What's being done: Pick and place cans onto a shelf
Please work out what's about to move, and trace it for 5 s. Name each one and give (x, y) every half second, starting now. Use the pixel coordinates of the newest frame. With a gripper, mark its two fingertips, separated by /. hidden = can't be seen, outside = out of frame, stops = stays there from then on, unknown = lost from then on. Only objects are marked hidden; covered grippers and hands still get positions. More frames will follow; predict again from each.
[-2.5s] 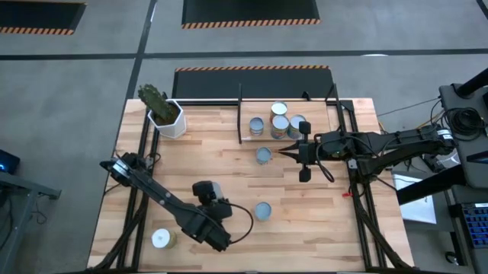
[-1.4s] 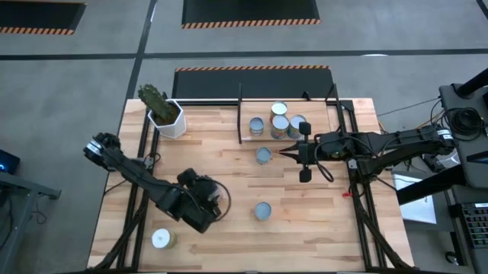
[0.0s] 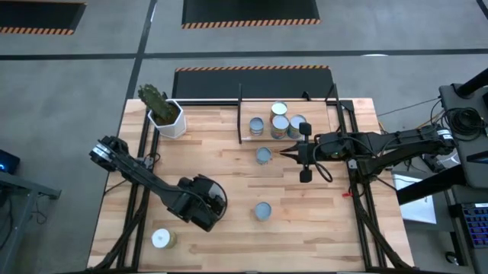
robot's left gripper: (203, 185)/(218, 195) (205, 184)/(220, 193) (206, 185)/(221, 194) (207, 187)/(221, 196) (208, 189)/(220, 196) (209, 188)/(222, 196) (212, 188)/(225, 197) (212, 187)/(225, 198) (219, 186)/(226, 204) (210, 170)/(217, 183) (211, 189)/(211, 189)
robot's right gripper: (280, 153)/(280, 153) (280, 153)/(280, 153) (281, 153)/(281, 153) (281, 153)/(281, 153) (281, 153)/(281, 153) (281, 153)/(281, 153) (281, 154)/(281, 153) (281, 154)/(281, 153) (279, 153)/(279, 153) (258, 166)/(258, 166) (238, 178)/(238, 178)

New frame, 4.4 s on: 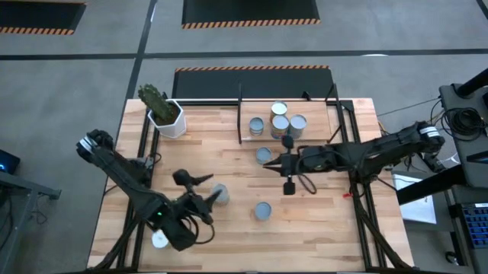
tall can with orange-brown label: (220, 194) (220, 194) (220, 194) (220, 194) (219, 194) (219, 195) (223, 189) (236, 173) (248, 156) (279, 118) (296, 100)
robot's left gripper: (213, 175)/(220, 189) (210, 185)/(211, 188) (210, 207)/(210, 207) (205, 197)/(205, 197) (205, 196)/(205, 196) stops
robot's right gripper: (264, 165)/(264, 165) (240, 175)/(240, 175) (229, 186)/(229, 186) (223, 192)/(223, 189) (220, 203)/(221, 184) (222, 205)/(222, 185) (222, 202)/(222, 187) (230, 197)/(228, 181) (249, 171)/(249, 155) (280, 117)/(286, 103) (300, 100)/(308, 90)

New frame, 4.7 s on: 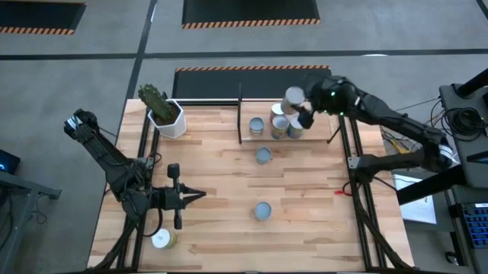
tall can with orange-brown label: (293, 100) (299, 100) (304, 99) (310, 99) (310, 103) (310, 105) (309, 105) (304, 105) (299, 104) stops
robot's right gripper: (292, 106)/(299, 93) (303, 99)/(312, 89) (302, 99)/(312, 90) (308, 100)/(319, 94) (309, 105)/(320, 98) (308, 107)/(318, 101) (308, 108)/(319, 102) (308, 110)/(319, 102) (303, 103)/(313, 94) (294, 107)/(302, 97) (296, 110)/(304, 100)

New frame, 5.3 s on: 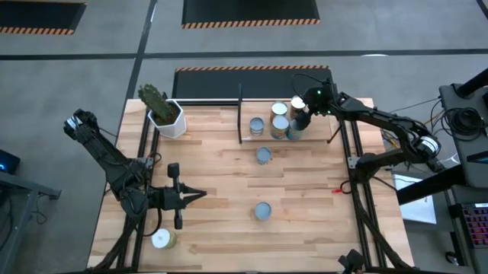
robot's right gripper: (296, 110)/(304, 100) (296, 111)/(304, 100) (300, 107)/(308, 96) (299, 103)/(307, 93) (298, 99)/(298, 98) (295, 101)/(295, 101) (293, 107)/(293, 107) (294, 103)/(294, 103) (299, 116)/(299, 116) (298, 125)/(298, 125) (297, 123)/(297, 123)

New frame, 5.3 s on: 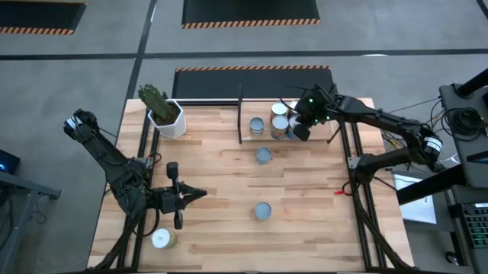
robot's left gripper: (207, 192)/(207, 192) (207, 192)/(207, 192) (207, 192)/(207, 192) (207, 192)/(207, 192) (207, 192)/(207, 192) (209, 194)/(209, 194) (220, 194)/(220, 194) stops
robot's right gripper: (296, 120)/(296, 120) (294, 106)/(294, 106) (295, 105)/(295, 105) (294, 107)/(294, 107) (293, 109)/(293, 109) (291, 100)/(291, 100) (284, 106)/(284, 106) (279, 103)/(279, 103) (275, 108)/(275, 108) (277, 109)/(277, 109) (276, 127)/(276, 127)

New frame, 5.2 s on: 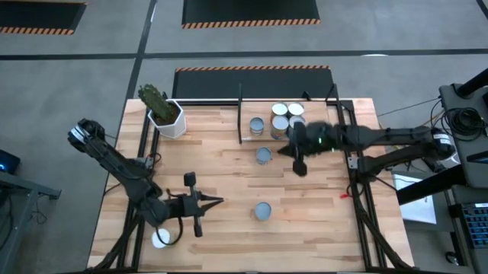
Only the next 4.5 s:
robot's right gripper: (278, 151)/(278, 151) (281, 163)/(281, 163) (270, 165)/(270, 164) (264, 162)/(270, 150) (262, 164)/(270, 150) (260, 164)/(265, 153) (260, 160)/(263, 151) (261, 163)/(264, 151) stops

